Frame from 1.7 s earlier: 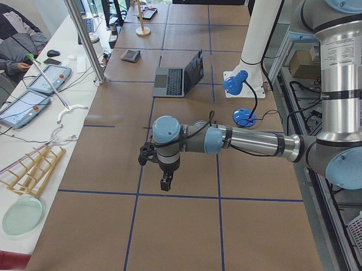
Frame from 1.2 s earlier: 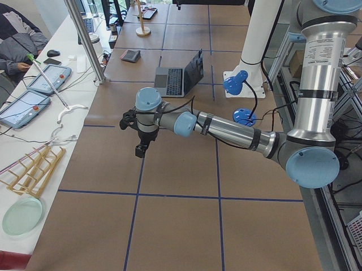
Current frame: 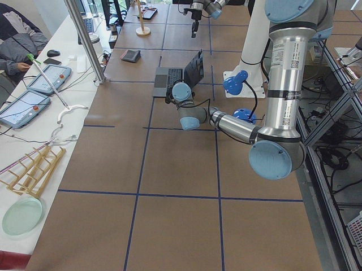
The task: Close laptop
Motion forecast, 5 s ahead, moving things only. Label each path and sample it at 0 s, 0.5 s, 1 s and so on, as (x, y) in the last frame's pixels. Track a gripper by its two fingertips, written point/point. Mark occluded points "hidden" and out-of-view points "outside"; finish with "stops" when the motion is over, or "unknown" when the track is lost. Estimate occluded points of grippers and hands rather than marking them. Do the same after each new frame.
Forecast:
robot's left gripper: (184, 117)/(189, 103) (198, 103)/(201, 95) (207, 91)/(207, 90) (206, 85)/(206, 85) (205, 83)/(205, 83) (205, 81)/(205, 81) (204, 80)/(204, 80) (203, 80)/(203, 79) (198, 77)/(199, 76) (192, 76)/(192, 76) (187, 76)/(187, 76)
robot's right gripper: (193, 35)/(191, 35) (202, 43)/(201, 43) (208, 51)/(208, 51) (206, 52)/(206, 52) (204, 52)/(204, 52) (202, 51)/(202, 51) (201, 51)/(201, 51) (201, 52)/(201, 52) (198, 51)/(198, 51) (192, 50)/(192, 50) (186, 49)/(186, 49)

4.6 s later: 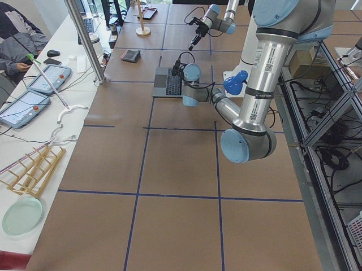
grey laptop: (174, 76) (172, 76) (171, 77) (169, 77) (169, 80) stops
robot's left gripper: (191, 76)/(191, 76) (185, 76)/(185, 76) (178, 77)/(178, 77) (172, 80)/(172, 80) (165, 87)/(165, 87) (161, 93)/(161, 93) (159, 96)/(160, 90) (156, 104)/(156, 91) (146, 120)/(152, 108) (137, 158)/(146, 143) (154, 187)/(161, 169)
robot's right gripper: (191, 50)/(191, 50) (184, 49)/(184, 49) (176, 51)/(176, 51) (168, 56)/(168, 56) (164, 62)/(164, 62) (163, 63)/(163, 63) (161, 58)/(162, 57) (160, 45)/(162, 41) (165, 26)/(164, 20) (173, 8)/(170, 2) (179, 5)/(177, 1)

